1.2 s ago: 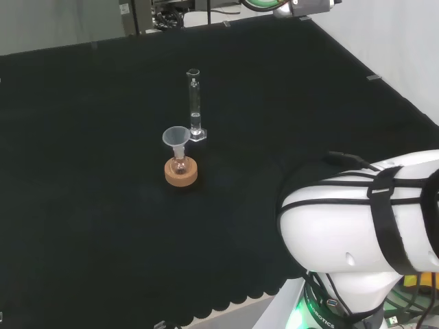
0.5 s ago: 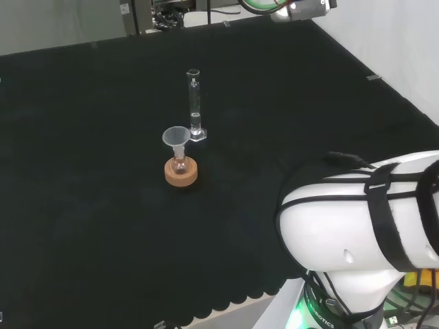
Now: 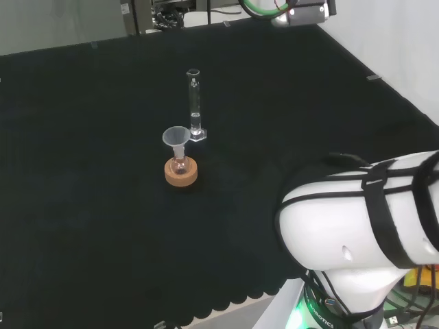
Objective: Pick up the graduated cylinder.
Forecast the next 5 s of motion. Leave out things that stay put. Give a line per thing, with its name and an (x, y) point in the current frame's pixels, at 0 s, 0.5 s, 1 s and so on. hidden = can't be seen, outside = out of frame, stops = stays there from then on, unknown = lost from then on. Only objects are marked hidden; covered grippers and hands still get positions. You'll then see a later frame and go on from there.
robot's hand: outside outside (238, 18) (239, 31) outside (229, 50) (216, 95) (214, 99) (204, 100) (194, 101) (190, 103)

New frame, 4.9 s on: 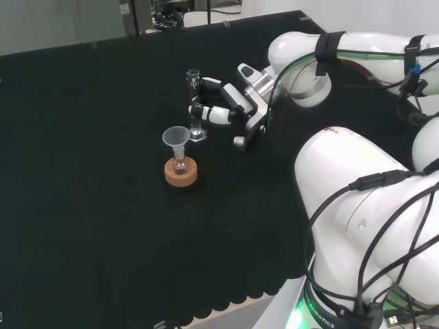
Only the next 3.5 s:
clear glass graduated cylinder: (195, 107) (195, 107) (195, 107) (195, 107) (195, 107) (198, 102) (201, 97) (204, 91)
robot's hand: (191, 103) (189, 105) (187, 108) (187, 109) (187, 110) (188, 107) (192, 102) (195, 94)

